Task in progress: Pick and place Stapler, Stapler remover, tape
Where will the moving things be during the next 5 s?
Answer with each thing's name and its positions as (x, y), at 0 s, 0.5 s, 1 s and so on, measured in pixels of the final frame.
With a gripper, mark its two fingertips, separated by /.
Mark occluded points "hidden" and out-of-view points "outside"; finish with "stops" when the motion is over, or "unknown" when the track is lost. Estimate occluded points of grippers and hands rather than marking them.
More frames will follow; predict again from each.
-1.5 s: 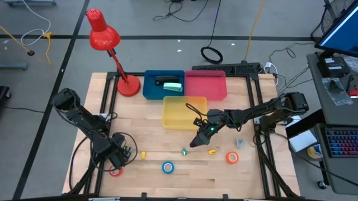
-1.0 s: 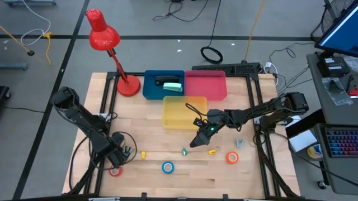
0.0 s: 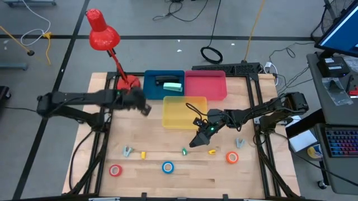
robot's left gripper: (144, 99)/(146, 100) (148, 90)/(150, 91) (152, 89)/(153, 90) (149, 89)/(153, 92) (148, 82)/(154, 86) (156, 90)/(160, 95) (159, 104)/(163, 110) (158, 115)/(161, 122) (155, 120)/(157, 126) (152, 122)/(154, 129) (151, 126)/(152, 134)
robot's right gripper: (189, 147)/(190, 145) (189, 146)/(190, 145) (189, 147)/(190, 145) (189, 147)/(190, 145) (188, 146)/(188, 144) (193, 147)/(192, 144) (213, 145)/(214, 141) (224, 147)/(228, 145) (219, 150)/(221, 147) (212, 154)/(213, 150) (208, 153)/(210, 147)

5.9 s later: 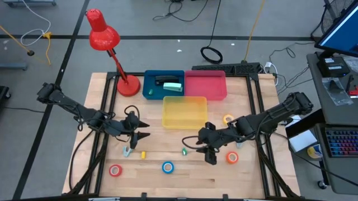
robot's right gripper: (196, 150)/(197, 144) (199, 149)/(199, 143) (203, 150)/(204, 144) (210, 154)/(211, 148) (211, 151)/(212, 146) (211, 151)/(212, 146) (211, 153)/(213, 144) (211, 157)/(212, 146) stops

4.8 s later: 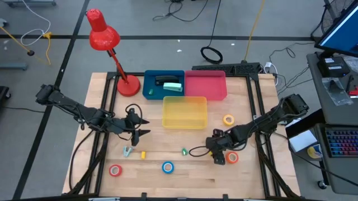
small yellow staple remover: (212, 152) (212, 152) hidden hidden hidden (195, 151) (178, 124) (175, 121) stops
robot's left gripper: (150, 123)/(151, 131) (150, 123)/(151, 131) (150, 123)/(151, 131) (150, 123)/(151, 131) (150, 123)/(151, 131) (153, 122)/(154, 130) (161, 121)/(161, 130) (169, 122)/(170, 131) (174, 119)/(175, 129) (175, 118)/(176, 127) (177, 116)/(177, 125)
robot's right gripper: (211, 156)/(211, 146) (212, 156)/(212, 147) (214, 154)/(214, 147) (214, 153)/(214, 147) (213, 152)/(213, 150) (194, 153)/(194, 151) (177, 127)/(177, 125) (174, 123)/(174, 121) stops

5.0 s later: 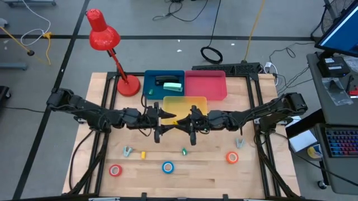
small yellow staple remover: (175, 123) (175, 122) (175, 121) (175, 123) (175, 123) (175, 122) (174, 121) (169, 116) hidden hidden hidden
robot's left gripper: (177, 116)/(177, 125) (177, 117)/(177, 126) (177, 119)/(177, 124) (177, 116)/(178, 123) (177, 118)/(178, 124) (178, 121)/(178, 123) (177, 121)/(177, 123) (168, 104)/(168, 105) (158, 83)/(159, 85) (156, 87)/(158, 89) (155, 86)/(159, 90)
robot's right gripper: (174, 125)/(175, 124) (174, 125)/(174, 123) (174, 124)/(174, 122) (174, 125)/(175, 123) (174, 125)/(175, 123) (174, 125)/(175, 123) (175, 128)/(176, 123) (175, 129)/(177, 122) (175, 123)/(177, 116) (175, 116)/(177, 110) (175, 116)/(177, 110)

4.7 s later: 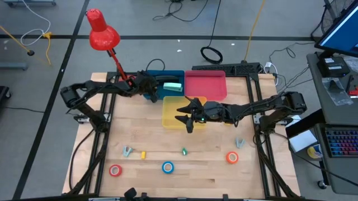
robot's left gripper: (156, 87)/(158, 89) (155, 83)/(159, 88) (148, 82)/(153, 88) (138, 101)/(142, 107) (139, 94)/(142, 101) (137, 94)/(141, 100) (137, 97)/(141, 103) (140, 117)/(144, 123) (139, 137)/(144, 142) (139, 150)/(145, 154) (139, 150)/(145, 153)
robot's right gripper: (175, 116)/(177, 110) (175, 116)/(177, 110) (175, 114)/(177, 108) (176, 102)/(179, 97) (179, 90)/(183, 86) (182, 92)/(186, 88) (187, 113)/(189, 108) (193, 132)/(194, 127) (197, 143)/(198, 137) (206, 138)/(206, 132) (217, 126)/(215, 121)

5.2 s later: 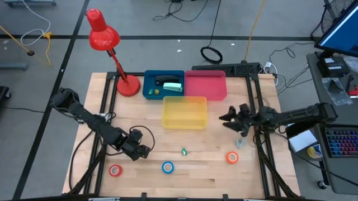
robot's left gripper: (139, 150)/(146, 153) (141, 157)/(148, 160) (142, 155)/(144, 156) (150, 140)/(152, 141) (154, 92)/(156, 92) (153, 82)/(155, 83) (151, 86)/(153, 87) (149, 83)/(155, 85) (150, 77)/(156, 79) (157, 98)/(162, 102) (159, 119)/(164, 125)

